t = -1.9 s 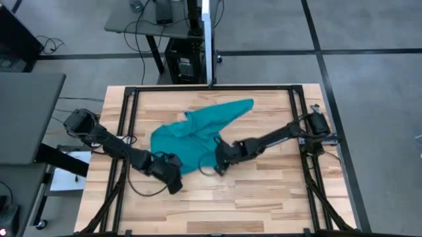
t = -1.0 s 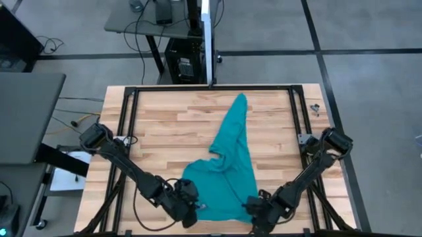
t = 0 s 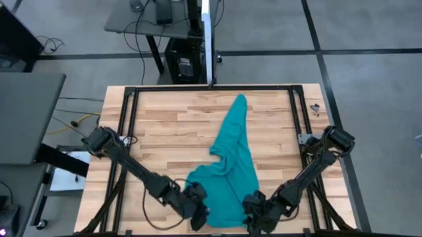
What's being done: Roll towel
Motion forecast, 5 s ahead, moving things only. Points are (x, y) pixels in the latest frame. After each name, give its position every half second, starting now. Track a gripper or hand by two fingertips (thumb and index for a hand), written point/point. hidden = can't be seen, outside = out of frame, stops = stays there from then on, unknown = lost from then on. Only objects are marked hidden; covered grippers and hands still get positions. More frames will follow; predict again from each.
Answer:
teal towel: (226, 176) (227, 176) (228, 176) (228, 176) (227, 174) (223, 167) (217, 159) (215, 155) stops
robot's left gripper: (208, 209)/(210, 214) (207, 155)/(209, 161) (213, 146)/(214, 155) (213, 146)/(214, 149) (206, 145)/(206, 145) (188, 109)/(188, 109) (177, 100)/(177, 101) (180, 128)/(181, 132) (202, 191)/(201, 197) (203, 210)/(203, 218) (204, 207)/(204, 214)
robot's right gripper: (242, 223)/(244, 215) (241, 197)/(244, 189) (236, 185)/(241, 179) (235, 183)/(240, 177) (236, 183)/(241, 177) (237, 187)/(243, 182) (238, 188)/(244, 184) (241, 196)/(243, 188) (253, 212)/(252, 203) (250, 222)/(248, 210) (244, 222)/(244, 212)

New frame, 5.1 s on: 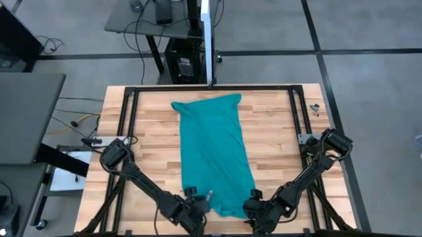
teal towel: (215, 155) (215, 155) (215, 156) (214, 159) (213, 162) (213, 163) (212, 165) stops
robot's left gripper: (204, 205)/(205, 212) (207, 196)/(210, 202) (208, 198)/(208, 198) (199, 223)/(199, 223) (180, 229)/(180, 229) (173, 229)/(173, 229) (173, 228)/(173, 228) (173, 228)/(173, 228) (173, 228)/(173, 228) (173, 228)/(173, 228) (170, 234)/outside
robot's right gripper: (244, 222)/(244, 212) (244, 223)/(244, 212) (245, 222)/(245, 211) (247, 223)/(247, 212) (250, 227)/(249, 216) (246, 225)/(244, 214) outside/(250, 226) (251, 234)/(249, 223) (248, 227)/(247, 216) outside/(254, 230) outside/(252, 233)

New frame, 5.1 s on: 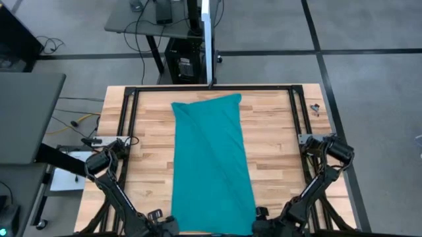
robot's left gripper: (165, 236)/outside (171, 202)/(174, 208) (186, 162)/(189, 166) (189, 158)/(192, 161) (189, 161)/(192, 164) (182, 173)/(185, 176) (181, 174)/(184, 177) (180, 127)/(184, 129) (176, 109)/(181, 112) (181, 109)/(186, 111) (183, 110)/(188, 111)
robot's right gripper: outside/(252, 232) (251, 201)/(250, 190) (239, 142)/(243, 134) (234, 108)/(240, 103) (231, 106)/(236, 101) (237, 103)/(242, 98) (238, 101)/(243, 96) (227, 110)/(231, 104) (224, 127)/(228, 122) stops

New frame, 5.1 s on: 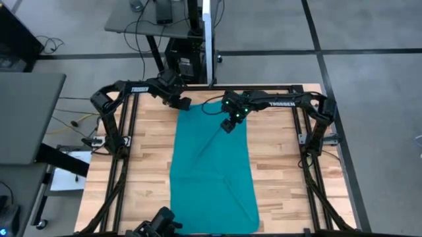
robot's left gripper: (184, 109)/(189, 110) (189, 105)/(192, 106) (183, 107)/(186, 108) (185, 110)/(186, 111) (196, 116)/(196, 116) (202, 146)/(202, 149) (196, 114)/(200, 119) (199, 125)/(202, 129) (199, 124)/(201, 128) (200, 125)/(200, 125) (185, 105)/(185, 105)
robot's right gripper: (225, 128)/(230, 123) (225, 128)/(230, 124) (226, 129)/(231, 124) (226, 128)/(231, 123) (230, 117)/(234, 111) (236, 119)/(239, 112) (236, 119)/(239, 112) (234, 118)/(238, 111) (234, 118)/(237, 111) (234, 118)/(237, 111) (229, 137)/(233, 131)

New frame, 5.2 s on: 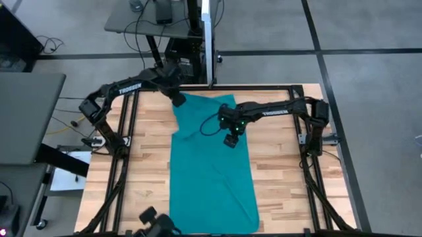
operator's right hand: outside outside outside outside (250, 231)/(263, 229) (258, 226)/(270, 224) outside outside outside outside outside
robot's left gripper: (177, 95)/(177, 95) (176, 78)/(176, 79) (175, 83)/(177, 86) (176, 87)/(178, 90) (176, 88)/(179, 91) (176, 88)/(179, 91) (183, 95)/(185, 98) (180, 146)/(181, 152) (177, 208)/(177, 216) (177, 234)/outside (180, 229)/(181, 236)
robot's right gripper: (229, 142)/(233, 135) (229, 139)/(233, 133) (225, 101)/(230, 99) (220, 102)/(223, 101) (229, 99)/(232, 97) (238, 88)/(242, 87) (236, 80)/(239, 77) (253, 145)/(253, 136) (264, 200)/(261, 188) (259, 219)/(257, 207) (259, 223)/(256, 211)

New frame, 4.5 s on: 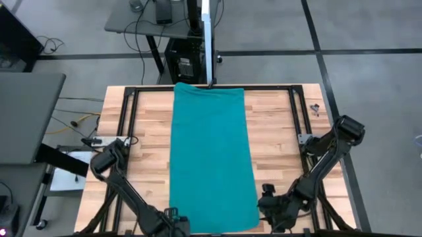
teal towel: (212, 162) (212, 162) (212, 162) (212, 162) (212, 161) (213, 162) (213, 166) (214, 172) (214, 163) (212, 153) (212, 146)
robot's left gripper: (177, 234)/outside (180, 229)/(181, 236) (180, 229)/(181, 236) (180, 229)/(181, 236) (180, 231)/(180, 234) (174, 230)/(174, 230) outside outside (170, 203)/(170, 203) (171, 150)/(171, 150) (172, 120)/(172, 120)
robot's right gripper: (259, 219)/(257, 207) (259, 223)/(256, 211) (258, 231)/(254, 218) (254, 235)/(251, 224) (254, 229)/(254, 227) (260, 223)/(260, 223) (264, 228)/(264, 228) outside (261, 196)/(261, 196) (251, 147)/(251, 147) (248, 119)/(248, 119)

